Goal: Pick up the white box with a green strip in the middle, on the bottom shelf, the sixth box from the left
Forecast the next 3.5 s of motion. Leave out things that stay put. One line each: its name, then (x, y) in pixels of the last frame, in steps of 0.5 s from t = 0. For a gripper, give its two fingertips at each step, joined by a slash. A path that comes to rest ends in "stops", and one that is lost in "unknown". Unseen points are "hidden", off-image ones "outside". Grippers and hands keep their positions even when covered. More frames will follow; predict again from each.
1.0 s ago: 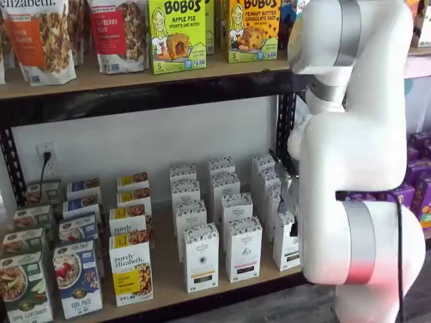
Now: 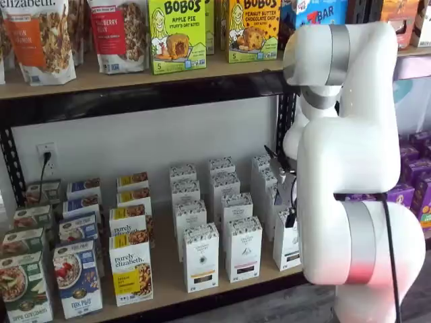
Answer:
white box with green strip: (290, 241) (290, 241) (290, 241) (290, 241) (290, 241) (290, 240) (290, 240) (292, 250)
robot gripper: (288, 227)/(315, 223) (289, 229)/(315, 225) (291, 234)/(316, 229) (292, 236)/(316, 231) (291, 237)/(312, 233) (291, 235)/(307, 232) (290, 235)/(305, 231) (292, 245)/(308, 241)

